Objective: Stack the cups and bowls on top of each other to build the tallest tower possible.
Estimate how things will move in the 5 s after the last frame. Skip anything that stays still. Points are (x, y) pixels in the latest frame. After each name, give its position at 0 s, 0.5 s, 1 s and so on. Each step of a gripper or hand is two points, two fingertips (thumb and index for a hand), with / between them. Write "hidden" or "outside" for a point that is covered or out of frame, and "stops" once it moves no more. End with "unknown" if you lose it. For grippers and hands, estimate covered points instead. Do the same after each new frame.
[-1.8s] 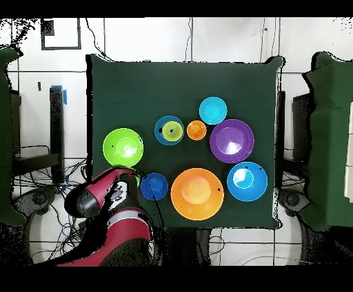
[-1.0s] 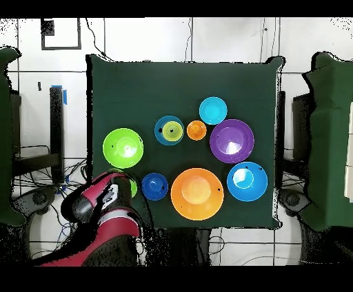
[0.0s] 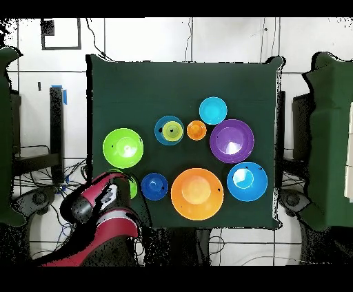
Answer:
small green bowl: (121, 186) (121, 186) (121, 186) (122, 187) (122, 187) (125, 182) (127, 178) (125, 177) (121, 181) (117, 179) (116, 172)
gripper: (112, 200)/(119, 194) (112, 200)/(119, 194) (113, 199)/(118, 195) (115, 195)/(116, 195) (115, 195)/(116, 195) (116, 190)/(116, 190) (116, 184)/(116, 184) (112, 184)/(112, 184) (107, 189)/(107, 189) (103, 189)/(103, 189) (103, 179)/(103, 179)

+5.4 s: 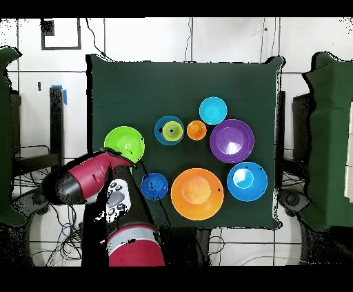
small green bowl: (117, 166) (123, 163) (123, 159) (119, 155) (116, 150) (121, 144) (130, 140) (128, 134) (125, 127) (132, 117) (141, 114)
gripper: (104, 176)/(104, 176) (109, 172)/(109, 172) (108, 171)/(108, 171) (103, 168)/(103, 168) (100, 160)/(100, 160) (104, 154)/(104, 154) (115, 149)/(115, 149) (115, 146)/(115, 146) (110, 133)/(110, 133) (118, 119)/(118, 119) (129, 119)/(129, 119)

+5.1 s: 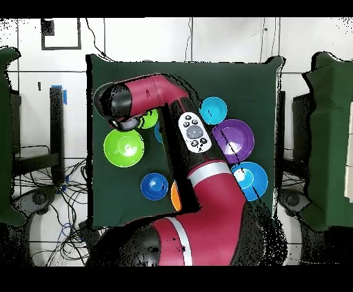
small green bowl: (143, 114) (149, 118) (158, 116) (162, 115) (162, 114) (164, 115) (170, 122) (172, 128) stops
gripper: (129, 120)/(129, 120) (135, 123)/(135, 123) (141, 121)/(141, 121) (146, 120)/(146, 120) (145, 119)/(145, 119) (148, 119)/(148, 119) (156, 125)/(156, 125) (159, 131)/(159, 131) (158, 133)/(158, 133) stops

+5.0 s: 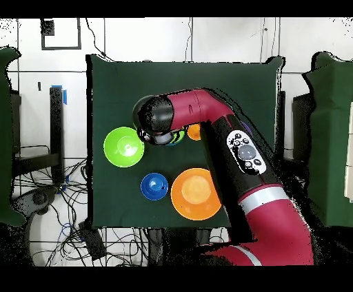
small green bowl: (169, 129) (168, 129) (166, 127) (167, 126) (167, 126) (167, 125) (167, 123) (166, 123) (166, 122) (165, 120) (165, 119)
gripper: (156, 133)/(156, 133) (154, 133)/(154, 133) (152, 131)/(152, 131) (153, 130)/(153, 130) (154, 129)/(154, 129) (153, 129)/(153, 129) (153, 125)/(153, 125) (153, 124)/(153, 124) (152, 124)/(154, 123) (148, 126)/(158, 122) (148, 128)/(158, 123)

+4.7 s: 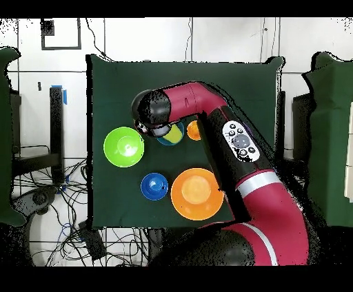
small green bowl: (165, 119) (165, 119) (165, 119) (162, 119) (157, 120) stops
human hand: outside outside outside outside outside outside outside (352, 78)/(352, 94) (352, 87)/(352, 100) (352, 91)/(352, 100) (352, 85)/(352, 100)
gripper: (148, 127)/(158, 123) (148, 127)/(159, 123) (149, 127)/(159, 123) (146, 129)/(156, 124) (131, 135)/(141, 130) (130, 139)/(140, 134) (131, 143)/(140, 138) (134, 143)/(143, 138) (138, 141)/(148, 135) (138, 140)/(148, 134) (138, 143)/(147, 138)

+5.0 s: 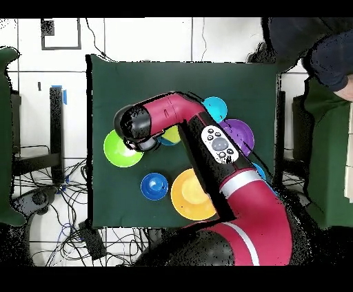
small green bowl: (158, 119) (158, 120) (161, 121) (162, 121) (162, 121) (163, 113) (160, 106) (152, 101) (154, 101) (153, 104) (150, 109)
gripper: (138, 143)/(147, 138) (138, 144)/(147, 139) (141, 143)/(151, 139) (141, 145)/(151, 140) (141, 145)/(151, 140) (141, 135)/(150, 130) (136, 124)/(145, 119) (135, 117)/(144, 112) (139, 115)/(148, 110) (141, 125)/(149, 119) (136, 135)/(144, 127)

